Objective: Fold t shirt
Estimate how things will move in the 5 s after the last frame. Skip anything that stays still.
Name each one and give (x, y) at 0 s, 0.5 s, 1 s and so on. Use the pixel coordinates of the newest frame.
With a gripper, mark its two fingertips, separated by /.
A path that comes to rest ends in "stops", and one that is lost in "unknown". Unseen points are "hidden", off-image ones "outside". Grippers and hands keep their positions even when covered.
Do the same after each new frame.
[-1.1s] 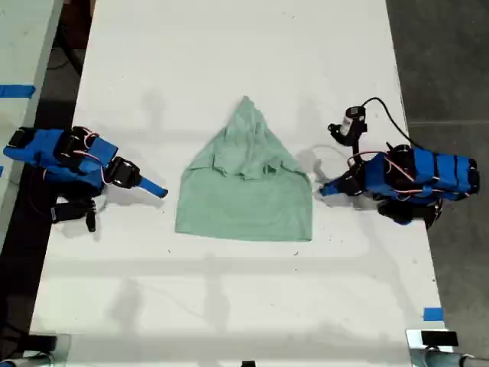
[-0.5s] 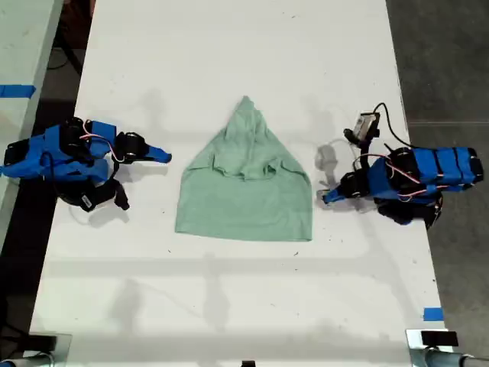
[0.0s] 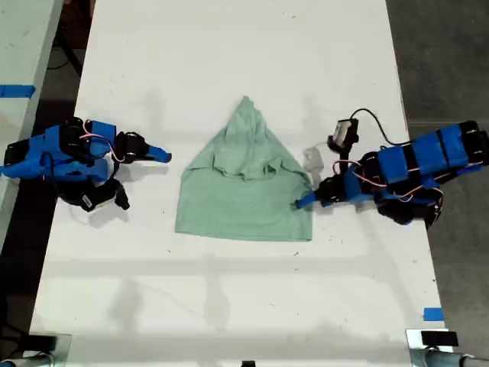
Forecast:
robot's right gripper: (325, 204)/(305, 203) (317, 198)/(317, 198) (283, 181)/(283, 181) (266, 195)/(245, 201) (316, 181)/(313, 181) (325, 195)/(324, 196) stops

